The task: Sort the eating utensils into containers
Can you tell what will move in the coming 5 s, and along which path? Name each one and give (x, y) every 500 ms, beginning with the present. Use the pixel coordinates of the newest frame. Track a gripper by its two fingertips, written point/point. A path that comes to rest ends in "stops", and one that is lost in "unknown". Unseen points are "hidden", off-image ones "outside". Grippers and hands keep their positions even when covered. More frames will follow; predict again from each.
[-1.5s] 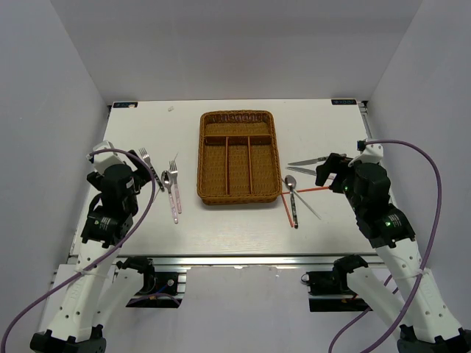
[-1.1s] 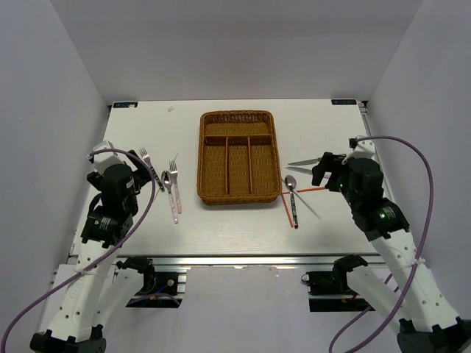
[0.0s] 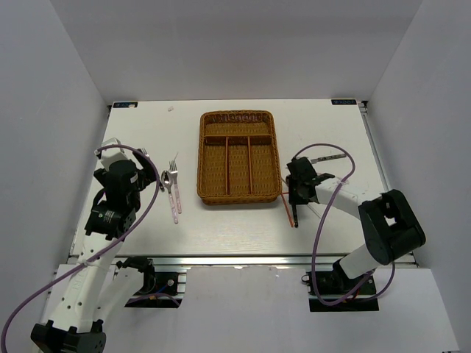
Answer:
dark-handled spoon: (293, 200) (286, 180) (278, 160) (264, 163) (264, 167) stops
pink-handled spoon: (170, 195) (170, 195) (170, 195) (170, 195) (170, 195) (170, 195) (170, 195) (170, 195) (171, 191) (177, 166) (257, 154)
robot's left gripper: (123, 177)/(148, 164) (124, 177)/(149, 165) (124, 177)/(149, 165) (124, 177)/(150, 165) (128, 179)/(152, 167) (157, 203)/(171, 195) (164, 202)/(173, 197) (169, 199)/(172, 197) (170, 198)/(173, 196) (179, 168)/(182, 166) (257, 156)/(260, 156)
robot's right gripper: (292, 201)/(294, 201) (297, 197)/(299, 197) (277, 161)/(279, 161) (264, 164)/(265, 164) (253, 161)/(275, 161) (261, 157)/(284, 155) (262, 167)/(284, 165) (262, 168)/(284, 165) (263, 167)/(285, 165) (269, 160)/(292, 159) (301, 153)/(327, 157)

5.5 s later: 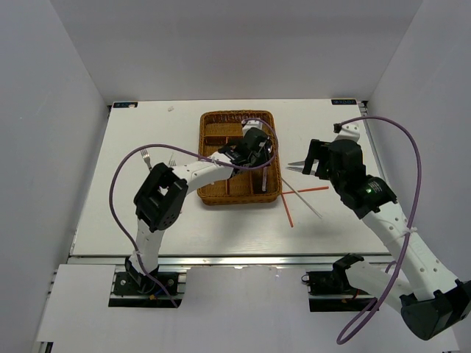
pink-handled spoon: (266, 165) (261, 168) (256, 170) stops
pink-handled fork: (176, 186) (176, 186) (176, 186) (176, 186) (180, 182) (209, 149) (235, 166) (235, 169) stops
robot's left gripper: (261, 161)/(270, 160) (218, 147)/(242, 142) (166, 185)/(186, 180) (173, 197)/(182, 194) (175, 194)/(176, 193) (217, 159)/(218, 158) (237, 174)/(238, 173) (223, 164)/(241, 161) (140, 158)/(156, 148) (149, 175)/(159, 170) (154, 176)/(157, 174)
robot's right gripper: (307, 159)/(333, 163) (303, 163)/(328, 165) (294, 166)/(319, 166) (291, 170)/(315, 169) (290, 170)/(314, 169) (290, 169)/(314, 168) (291, 169)/(315, 168) (292, 169)/(316, 168) (290, 170)/(314, 168) (288, 170)/(312, 168) (287, 172)/(310, 169)

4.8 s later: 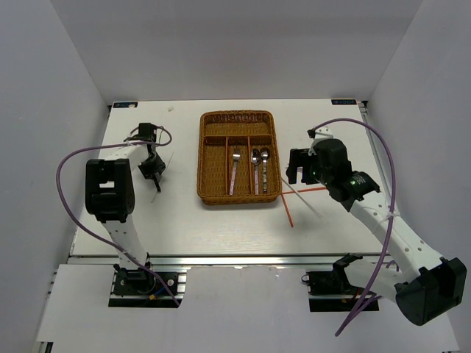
dark-handled fork: (151, 169) (152, 169) (199, 147) (232, 161) (240, 171) stops
white chopstick: (163, 177) (163, 177) (163, 177) (163, 177) (163, 177) (163, 177) (162, 177) (159, 175) (163, 167) (194, 152) (212, 160)
robot's left gripper: (151, 178)/(159, 174) (153, 176)/(155, 175) (193, 142)/(196, 141) (237, 164)/(240, 163) (220, 160)/(241, 159) (139, 168)/(162, 163) (147, 189)/(160, 186) (158, 185)/(158, 185) (167, 180)/(167, 180) (202, 159)/(202, 159) (215, 172)/(215, 172)

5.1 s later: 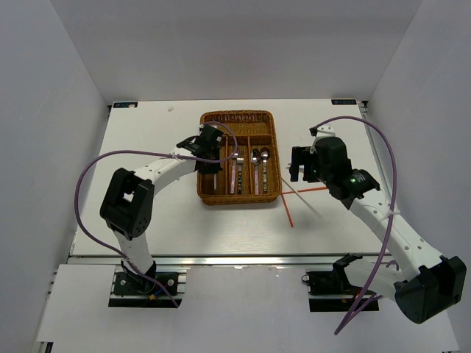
white chopstick: (302, 199) (302, 199) (302, 199) (302, 199) (302, 199) (298, 193) (296, 176) (267, 161) (227, 156) (217, 161) (222, 166)
robot's left gripper: (215, 172)/(215, 172) (214, 175)/(217, 175) (200, 168)/(222, 166) (158, 174)/(185, 172) (161, 183)/(187, 183) (164, 183)/(189, 184) (164, 184)/(190, 185) (152, 183)/(178, 181) stops
robot's right gripper: (291, 169)/(315, 167) (291, 169)/(315, 167) (289, 173)/(313, 171) (292, 190)/(305, 187) (290, 190)/(298, 188) (292, 187)/(295, 186) (296, 183)/(296, 183) (264, 148)/(264, 148) (220, 144)/(220, 144) (216, 150)/(218, 150) (215, 143)/(230, 145)

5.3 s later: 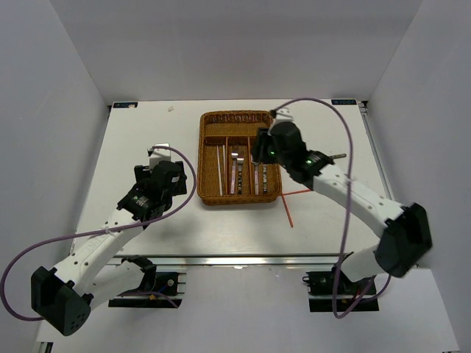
orange chopstick: (286, 203) (286, 203) (286, 203) (286, 202) (284, 187) (252, 168) (220, 163) (213, 167) stops
robot's right gripper: (251, 149)/(262, 149) (284, 197)/(291, 196) (286, 208)/(291, 207) (284, 206)/(284, 206) (290, 192)/(290, 192) (239, 162)/(239, 162) (217, 165)/(218, 165) (217, 148)/(232, 152) (307, 163)/(320, 172) (319, 185)/(325, 192) (316, 190)/(319, 194)

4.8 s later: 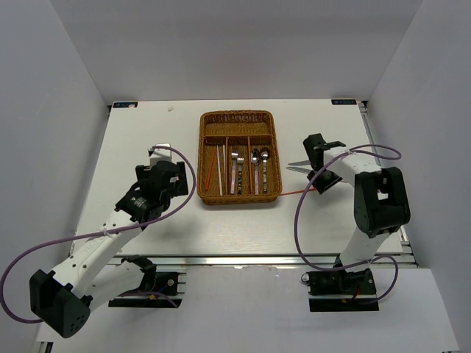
orange chopstick: (304, 191) (305, 184) (305, 183) (305, 184) (303, 187) (305, 178) (257, 148) (231, 157) (221, 165) stops
robot's right gripper: (317, 187)/(322, 193) (316, 189)/(319, 192) (314, 178)/(319, 186) (309, 178)/(314, 185) (313, 184)/(313, 184) (318, 171)/(318, 171) (252, 134)/(252, 134) (225, 149)/(225, 149) (214, 151)/(226, 153) (294, 140)/(315, 140) (308, 171)/(325, 160)

